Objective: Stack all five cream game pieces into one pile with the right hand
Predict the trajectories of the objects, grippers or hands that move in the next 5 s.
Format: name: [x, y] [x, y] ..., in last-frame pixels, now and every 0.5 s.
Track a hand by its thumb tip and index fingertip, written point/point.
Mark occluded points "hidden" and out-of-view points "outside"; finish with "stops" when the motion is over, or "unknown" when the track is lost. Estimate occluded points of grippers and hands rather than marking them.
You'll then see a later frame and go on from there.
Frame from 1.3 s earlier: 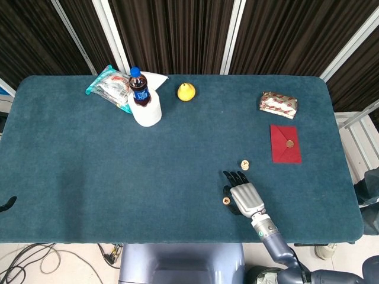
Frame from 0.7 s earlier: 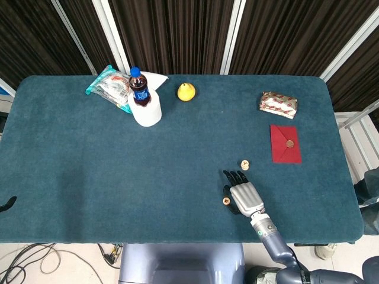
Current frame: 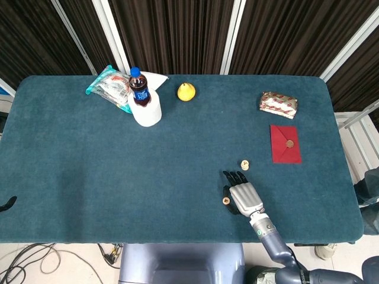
round cream game piece: [226, 201] [227, 201] [230, 187] [243, 166] [248, 159] [247, 161] stops
right robot hand: [228, 204]/[226, 196] [228, 204]/[226, 196] [232, 191]/[230, 182] [244, 170]/[243, 161] [248, 163]/[248, 154] [248, 165]/[248, 157] [247, 166]/[247, 157] [247, 166]/[247, 158] [247, 166]/[247, 158] [247, 165]/[247, 157] [247, 164]/[245, 152]

